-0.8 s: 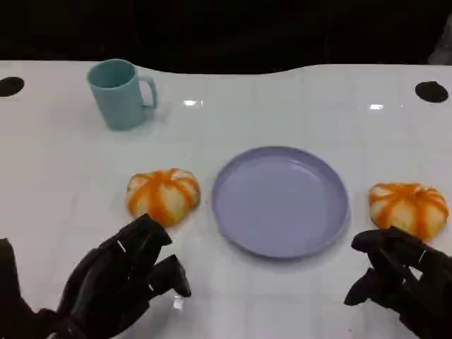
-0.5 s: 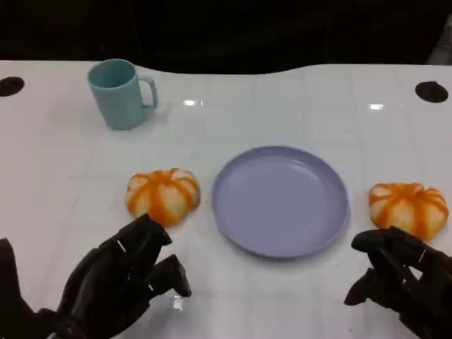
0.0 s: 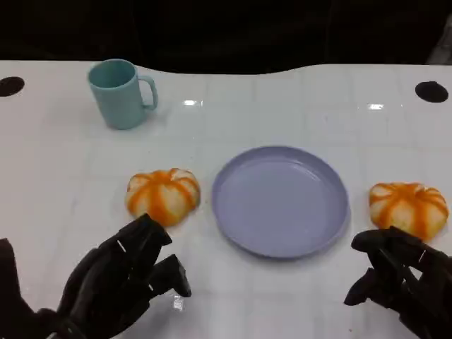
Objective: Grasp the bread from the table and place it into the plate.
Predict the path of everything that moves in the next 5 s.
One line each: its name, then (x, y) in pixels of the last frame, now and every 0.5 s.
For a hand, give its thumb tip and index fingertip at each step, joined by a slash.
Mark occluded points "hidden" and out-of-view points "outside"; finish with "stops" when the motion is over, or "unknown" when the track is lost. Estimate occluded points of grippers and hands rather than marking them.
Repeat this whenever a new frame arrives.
orange striped bread bun: (163, 197) (163, 197) (163, 197) (163, 197) (163, 197) (163, 197) (163, 197) (163, 196) (163, 196) (163, 184) (180, 163)
left robot hand: (188, 295)/(169, 242) (188, 295)/(169, 242) (188, 291)/(173, 239) (186, 254)/(185, 190) (179, 207)/(193, 128) (170, 212)/(184, 144) (166, 213)/(179, 156) (166, 212)/(178, 164) (166, 210)/(177, 171) (166, 198)/(172, 164) (181, 179)/(185, 145)
right robot hand: (346, 303)/(353, 244) (346, 303)/(353, 244) (345, 303)/(353, 244) (344, 297)/(352, 239) (343, 290)/(350, 233) (344, 294)/(351, 237) (344, 297)/(351, 240) (344, 300)/(352, 242) (344, 302)/(352, 243) stops

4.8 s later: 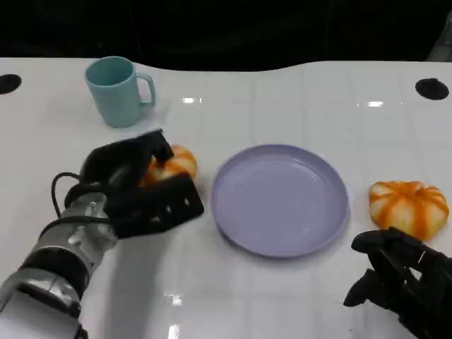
orange striped bread bun: (163, 174) (206, 145) (257, 140) (292, 164) (288, 181) (288, 196) (288, 212) (288, 221) stops
left robot hand: (167, 189)/(168, 157) (202, 165)/(209, 126) (244, 160)/(262, 120) (276, 180)/(302, 145) (270, 185)/(291, 150) (260, 179)/(271, 139) (249, 174)/(251, 129) (232, 187)/(225, 135) (212, 242)/(195, 186) (202, 290)/(179, 235) (199, 295)/(177, 240)

